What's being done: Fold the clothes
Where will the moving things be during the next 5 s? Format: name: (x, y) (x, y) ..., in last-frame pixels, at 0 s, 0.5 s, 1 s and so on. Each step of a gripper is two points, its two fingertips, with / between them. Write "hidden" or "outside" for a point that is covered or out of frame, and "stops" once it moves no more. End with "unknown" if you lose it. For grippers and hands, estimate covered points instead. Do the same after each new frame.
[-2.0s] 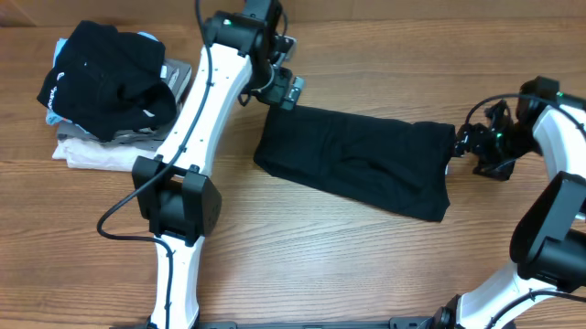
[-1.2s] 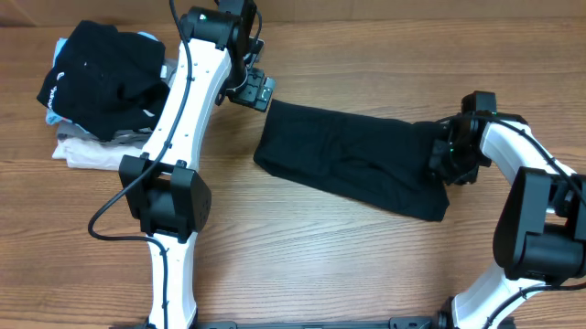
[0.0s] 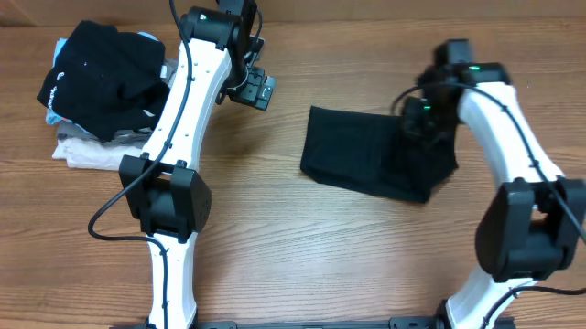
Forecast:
black garment: (380, 154) (342, 144) (331, 150) (332, 145) (332, 144) (343, 147) (328, 132) (289, 87) (225, 44) (120, 47) (104, 63)
robot's left gripper: (219, 92)/(262, 104) (220, 91)/(263, 102) (220, 89)/(263, 100) (243, 106)/(282, 114) (272, 147)/(305, 144) (302, 151)/(318, 149) (302, 143)/(303, 143) (282, 66)/(283, 65) (192, 22)/(193, 22) (84, 31)/(84, 30) (83, 82)/(95, 62)
robot's right gripper: (403, 134)/(403, 134) (332, 124)/(332, 124) (294, 149)/(315, 150) (355, 125)/(391, 133) (395, 119)/(432, 133) (395, 119)/(432, 133) (396, 119)/(436, 133) stops

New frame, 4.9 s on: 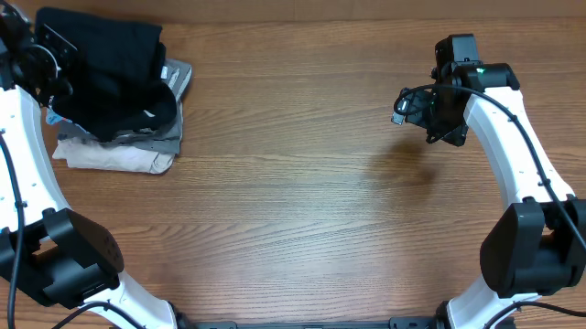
black garment: (103, 60) (105, 74) (106, 76) stops
robot's left gripper: (80, 56)/(83, 51) (37, 145)/(74, 109) (61, 68)/(113, 60) (70, 49)/(120, 49) (90, 66)/(135, 67) (72, 61)/(123, 59) (104, 54)/(151, 46) (110, 57)/(155, 46) stops
robot's right gripper: (396, 120)/(438, 135) (396, 121)/(438, 135) (396, 119)/(438, 134) (396, 120)/(438, 135) (396, 120)/(438, 135) (405, 89)/(450, 102) (445, 78)/(503, 91) (473, 117)/(538, 130) (468, 115)/(533, 128) (447, 95)/(508, 95) (425, 164)/(476, 157)

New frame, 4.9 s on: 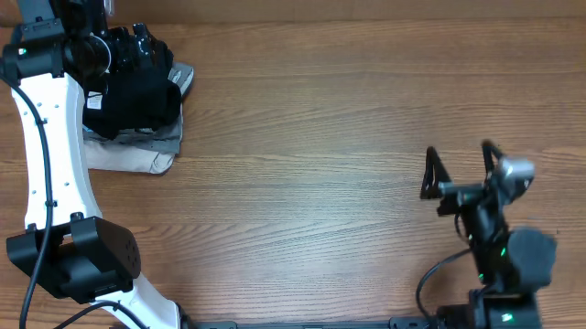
robot's left gripper: (111, 57)/(155, 46) (111, 57)/(155, 46) (111, 57)/(155, 46) (111, 57)/(155, 46) (111, 57)/(155, 46) (111, 57)/(155, 46) (112, 41)/(164, 35) (128, 90)/(188, 98) (149, 164)/(204, 173) (150, 182)/(203, 186) (156, 192)/(205, 195)
robot's right gripper: (430, 152)/(482, 145) (421, 181)/(470, 174) (420, 185)/(468, 179) (417, 188)/(464, 183) stops

